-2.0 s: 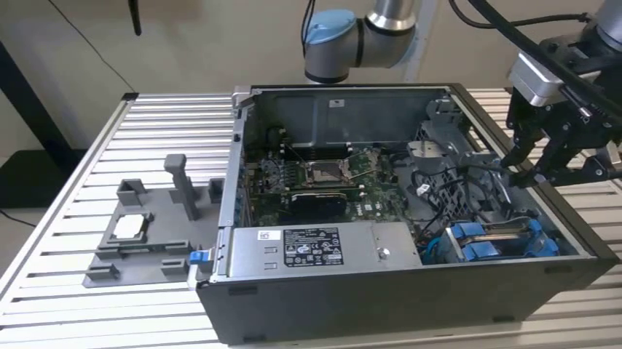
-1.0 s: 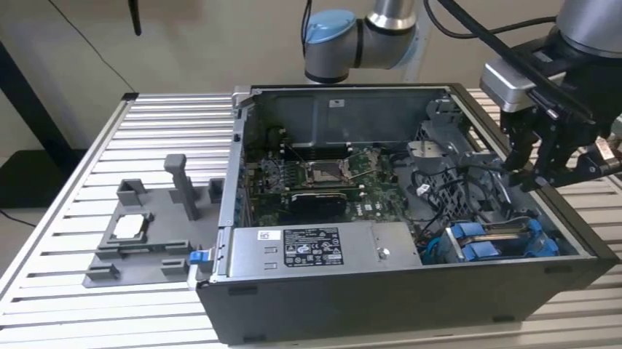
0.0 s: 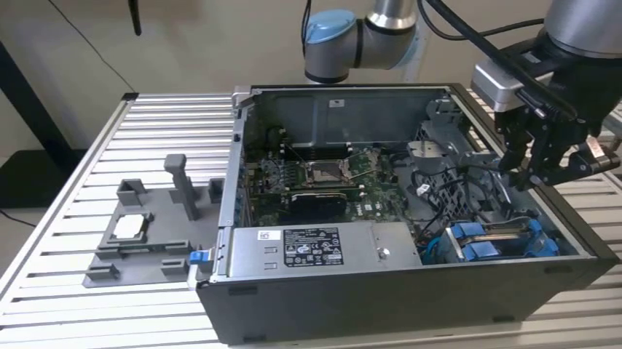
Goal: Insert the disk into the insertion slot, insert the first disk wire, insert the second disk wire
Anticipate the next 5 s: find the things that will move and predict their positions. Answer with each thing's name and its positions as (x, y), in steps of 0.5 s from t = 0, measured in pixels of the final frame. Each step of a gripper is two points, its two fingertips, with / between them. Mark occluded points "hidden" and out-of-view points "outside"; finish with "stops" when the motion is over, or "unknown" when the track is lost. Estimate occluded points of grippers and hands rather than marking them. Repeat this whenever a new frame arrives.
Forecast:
gripper: (508, 169)/(524, 187) (509, 168)/(525, 187) (513, 173)/(521, 183) (514, 178)/(519, 184) (517, 182)/(522, 188) (517, 187)/(522, 193) (517, 190)/(522, 197) (517, 193)/(522, 199) (517, 196)/(522, 202) (516, 200)/(520, 206) (515, 202)/(519, 208)

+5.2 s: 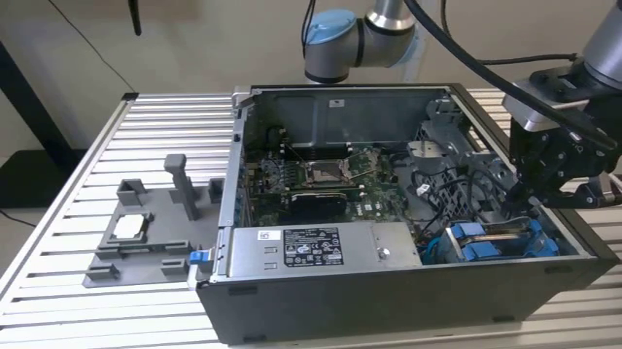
gripper: (515, 202)/(519, 208) (514, 203)/(518, 209) (513, 205)/(517, 211) (512, 205)/(517, 212) (512, 206)/(517, 212) (511, 206)/(515, 212) (506, 208)/(510, 214) (501, 209)/(505, 215) (504, 210)/(508, 217) (506, 214)/(510, 221) (510, 215)/(514, 222)

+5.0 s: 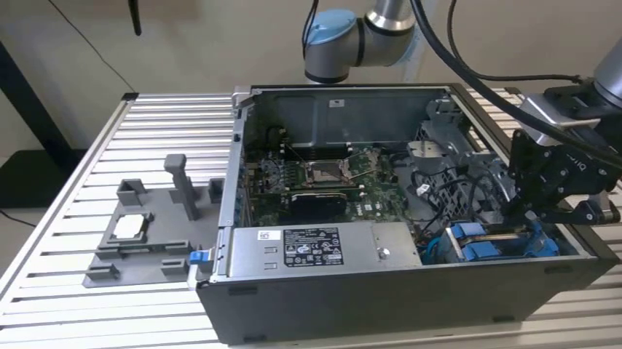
gripper: (510, 215)/(514, 222) (513, 216)/(517, 222) (513, 217)/(517, 223) (512, 217)/(516, 223) (512, 217)/(516, 223) (511, 218)/(515, 224) (509, 220)/(513, 227) (510, 210)/(520, 226) (517, 201)/(528, 216) (525, 189)/(537, 205) (531, 180)/(543, 196)

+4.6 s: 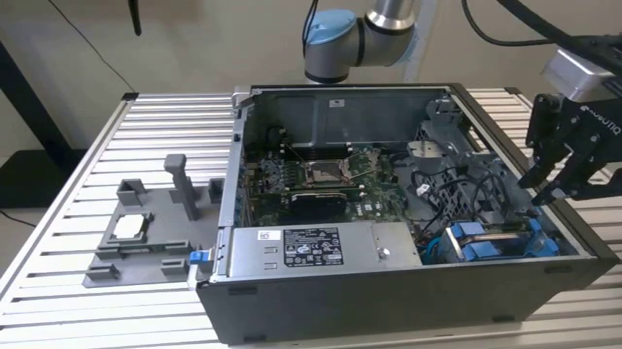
gripper: (527, 187)/(538, 202) (532, 178)/(545, 194) (533, 177)/(546, 193) (533, 176)/(545, 192) (526, 176)/(539, 192) (512, 173)/(524, 189) (495, 166)/(506, 182) (488, 163)/(498, 178) (487, 163)/(497, 178) (485, 163)/(495, 178) (478, 163)/(488, 178)

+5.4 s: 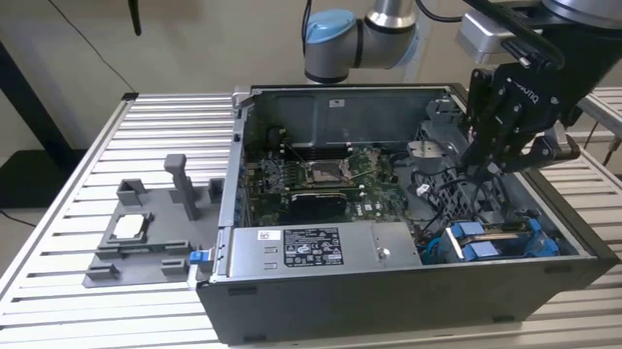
gripper: (470, 164)/(480, 179) (460, 164)/(470, 179) (454, 164)/(464, 179) (448, 164)/(458, 180) (442, 164)/(451, 180) (440, 165)/(449, 180) stops

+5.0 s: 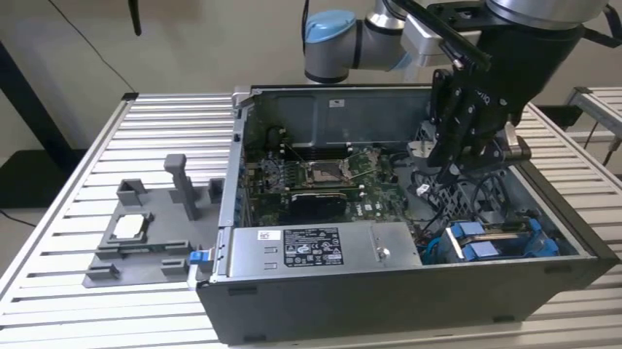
black disk cable with white tag: (428, 176) (428, 176) (428, 176) (428, 176) (428, 176) (428, 176) (429, 177) (432, 177) (434, 177) (439, 180) (443, 181)
gripper: (437, 165)/(446, 180) (435, 164)/(444, 180) (440, 163)/(449, 178) (449, 162)/(459, 177) (455, 163)/(464, 177) (455, 160)/(464, 174) (458, 162)/(467, 176) (461, 166)/(467, 175) (463, 170)/(466, 173) (470, 170)/(473, 174) (480, 176)/(482, 180)

